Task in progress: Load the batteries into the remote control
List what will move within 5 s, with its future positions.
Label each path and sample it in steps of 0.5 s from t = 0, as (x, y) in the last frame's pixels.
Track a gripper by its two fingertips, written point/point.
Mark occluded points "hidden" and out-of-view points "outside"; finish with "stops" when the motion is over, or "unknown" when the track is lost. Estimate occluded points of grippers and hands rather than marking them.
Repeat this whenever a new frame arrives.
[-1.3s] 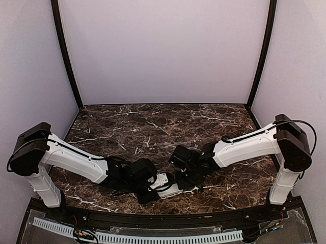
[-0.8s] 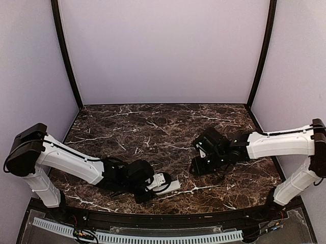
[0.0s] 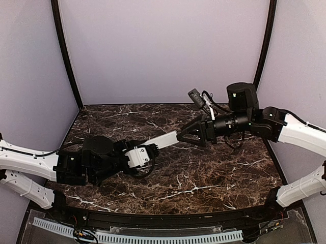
robot's left gripper: (146, 141)/(150, 151) (143, 143)/(146, 153) (144, 142)/(147, 153) (145, 143)/(148, 153) (145, 143)/(149, 153) (146, 144)/(149, 154) (143, 142)/(149, 157) (122, 129)/(140, 153) (108, 128)/(128, 149) (106, 127)/(126, 148) (102, 125)/(123, 145)
robot's right gripper: (177, 138)/(181, 131) (169, 142)/(173, 137) (169, 145)/(174, 138) (165, 149)/(166, 146) (163, 151)/(165, 146) (161, 148)/(163, 145) (161, 149)/(162, 147) (178, 138)/(181, 136) (195, 144)/(197, 141) (196, 147)/(199, 142) (193, 160)/(200, 144)

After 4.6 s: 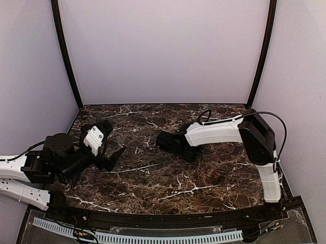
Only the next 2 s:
robot's left gripper: (105, 126)/(126, 147) (101, 125)/(122, 145) (101, 125)/(122, 146) (100, 125)/(121, 145) (84, 129)/(105, 131)
robot's right gripper: (195, 151)/(199, 143) (192, 162)/(199, 143) (178, 166)/(188, 148) (191, 135)/(208, 128) (239, 121)/(253, 128)

